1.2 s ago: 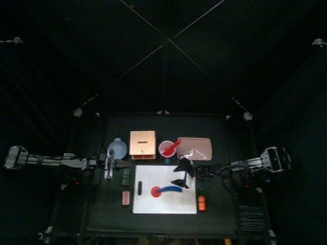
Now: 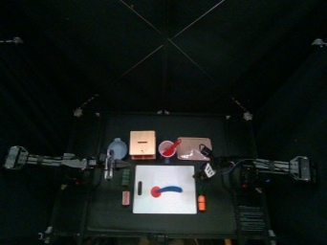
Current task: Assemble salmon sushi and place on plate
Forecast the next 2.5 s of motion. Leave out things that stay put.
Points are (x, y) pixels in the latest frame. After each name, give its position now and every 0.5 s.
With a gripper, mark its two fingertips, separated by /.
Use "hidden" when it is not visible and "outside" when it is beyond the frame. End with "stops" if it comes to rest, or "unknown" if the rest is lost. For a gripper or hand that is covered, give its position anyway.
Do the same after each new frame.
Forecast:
robot's right gripper: (193, 176)/(197, 170) (199, 173)/(206, 169) (198, 175)/(206, 171) (199, 174)/(203, 172) (195, 157)/(199, 156) (193, 148)/(197, 147)

